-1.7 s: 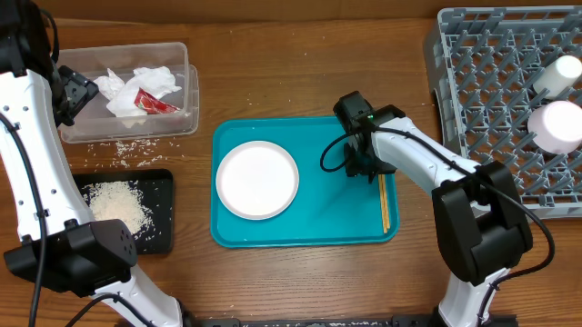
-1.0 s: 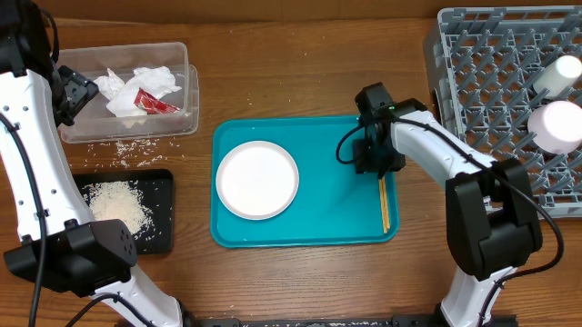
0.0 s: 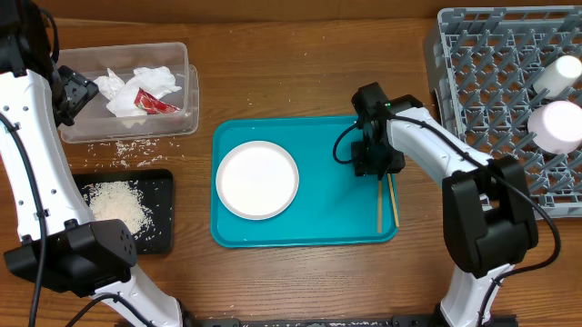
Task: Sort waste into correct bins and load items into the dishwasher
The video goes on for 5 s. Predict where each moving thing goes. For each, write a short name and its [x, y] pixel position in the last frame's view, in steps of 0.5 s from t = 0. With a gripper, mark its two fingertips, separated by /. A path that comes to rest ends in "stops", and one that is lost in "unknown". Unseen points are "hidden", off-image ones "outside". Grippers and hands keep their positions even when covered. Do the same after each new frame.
wooden chopstick: [380, 183] [358, 179] [340, 176] [341, 177] [345, 178] [352, 176] [418, 121] [464, 93] [459, 94] [459, 86] [459, 86]
wooden chopstick: [389, 177] [381, 178] [373, 178] stops
robot's right gripper: [361, 173]/[381, 170] [358, 168]/[378, 166] [343, 169]/[358, 169] [332, 169]/[347, 171] [340, 169]/[355, 171] [355, 173]/[356, 173] [422, 98]/[422, 98] [477, 76]/[478, 76] [464, 78]/[482, 76] [441, 96]/[462, 103] [375, 139]/[399, 143]

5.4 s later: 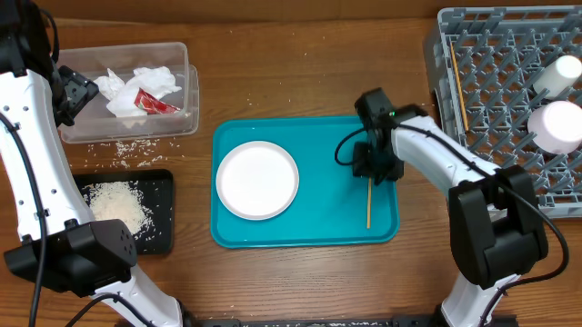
wooden chopstick: [370, 178] [372, 180] [407, 125] [491, 64] hidden hidden hidden hidden hidden hidden hidden
pale pink round plate: [257, 180] [257, 180] [257, 180] [257, 180] [257, 180] [257, 180] [257, 180] [257, 180] [262, 186] [332, 138] [446, 59]
robot's right gripper: [361, 173]/[379, 175] [373, 179]/[374, 179] [415, 91]/[415, 91] [488, 68]/[491, 68] [469, 104]/[480, 104] [370, 117]/[403, 125] [300, 149]/[342, 144] [280, 183]/[313, 179] [298, 187]/[298, 187] [356, 142]/[356, 142] [494, 69]/[494, 69]

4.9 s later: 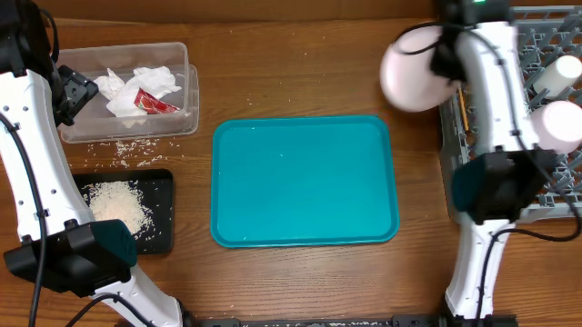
pale pink round plate: [421, 68] [484, 43] [488, 40] [478, 44] [471, 43] stops
robot's right gripper: [467, 76]/[467, 76] [541, 53]/[541, 53] [530, 52]/[530, 52] [529, 49]/[529, 49] [442, 56]/[489, 63] [440, 66]/[499, 83] [415, 155]/[471, 166] [415, 163]/[472, 173] [410, 158]/[466, 161] [426, 176]/[478, 179] [419, 178]/[466, 175]

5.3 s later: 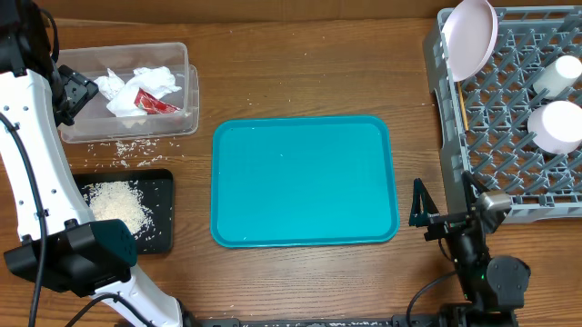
robot's left gripper: [43, 146]/[80, 105] [43, 146]/[80, 105] [43, 146]/[80, 105] [43, 146]/[80, 105] [43, 146]/[80, 105] [43, 146]/[80, 105] [68, 133]/[112, 100] [93, 106]/[145, 78] [137, 138]/[186, 124] [144, 185]/[193, 173] [149, 196]/[197, 188]
robot's right gripper: [417, 179]/[464, 172] [426, 180]/[474, 175] [429, 183]/[478, 181] stops

